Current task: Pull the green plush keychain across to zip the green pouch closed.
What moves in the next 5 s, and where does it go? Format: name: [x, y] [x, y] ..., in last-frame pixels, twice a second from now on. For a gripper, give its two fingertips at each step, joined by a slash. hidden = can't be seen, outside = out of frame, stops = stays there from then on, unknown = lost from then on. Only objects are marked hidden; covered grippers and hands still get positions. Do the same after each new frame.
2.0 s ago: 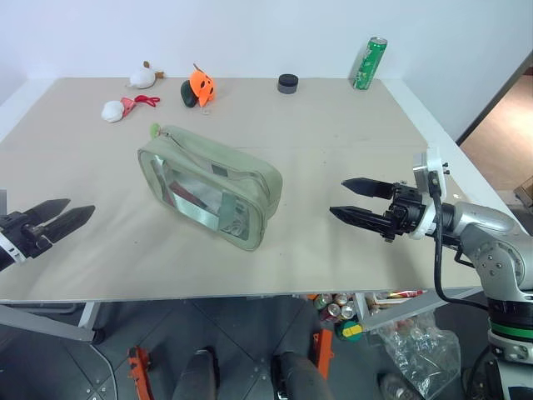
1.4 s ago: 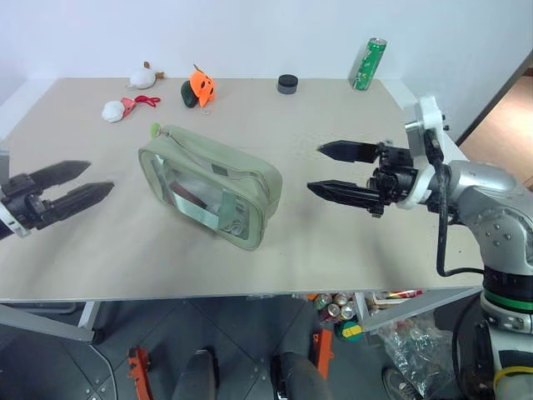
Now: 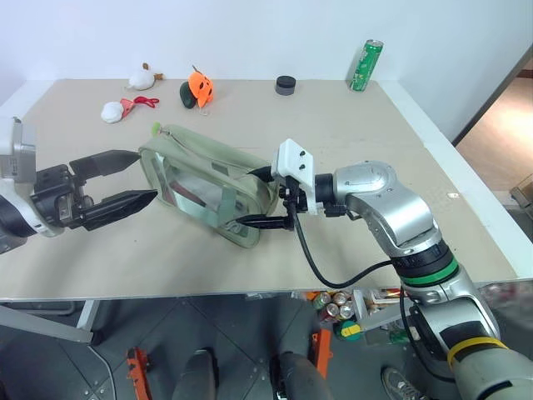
green zippered pouch: [209, 185] [207, 184] [231, 182] [242, 191] [253, 195] stops
green plush keychain: [157, 133] [157, 135] [162, 153] [165, 177] [177, 174] [175, 174] [175, 175] [175, 176] [175, 177] [177, 175] [173, 173]
left gripper: [142, 155]/[158, 193] [140, 157]/[158, 193] [132, 154]/[150, 186] [126, 149]/[143, 178] [146, 152]/[160, 183] [171, 153]/[179, 188] [154, 160]/[168, 185] [138, 167]/[156, 181] [142, 172]/[162, 181] [165, 174]/[180, 181] [169, 173]/[172, 175]
right gripper: [244, 175]/[233, 220] [248, 189]/[241, 198] [283, 174]/[277, 184] [297, 176]/[289, 188] [302, 153]/[303, 194] [326, 173]/[322, 212] [323, 180]/[320, 205] [321, 187]/[317, 198] stops

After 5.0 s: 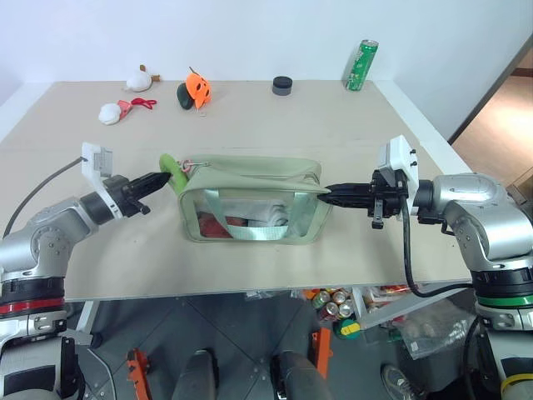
green plush keychain: [173, 173] [200, 160] [230, 153] [231, 155] [232, 156] [232, 153] [231, 150] [232, 149] [234, 152] [237, 157] [238, 159]
left gripper: [169, 173]/[172, 175] [194, 152]/[198, 157] [204, 143]/[212, 155] [180, 165]/[191, 186] [176, 187]/[188, 214] [190, 189]/[193, 194] [189, 186]/[192, 189] [191, 185]/[194, 189] [193, 188]/[197, 192] [196, 194]/[200, 198] [196, 194]/[199, 198]
right gripper: [320, 190]/[316, 197] [319, 190]/[316, 197] [319, 189]/[316, 197] [318, 189]/[315, 196] [318, 188]/[315, 196] [318, 188]/[314, 196] [321, 183]/[313, 198] [320, 153]/[309, 185] [299, 125]/[281, 154] [267, 124]/[248, 148] [257, 137]/[246, 152]

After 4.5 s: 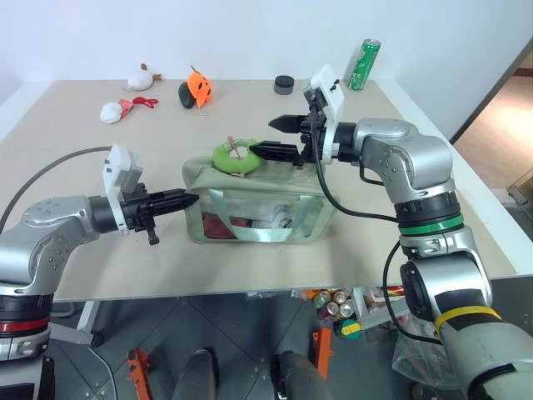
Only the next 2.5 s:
green plush keychain: [237, 157] [238, 159] [238, 162] [276, 180] [320, 202] [345, 213]
right gripper: [267, 124]/[248, 148] [257, 137]/[246, 152] [247, 150]/[243, 156] [280, 170]/[276, 176] [318, 196]/[315, 201] [340, 209]/[336, 214]

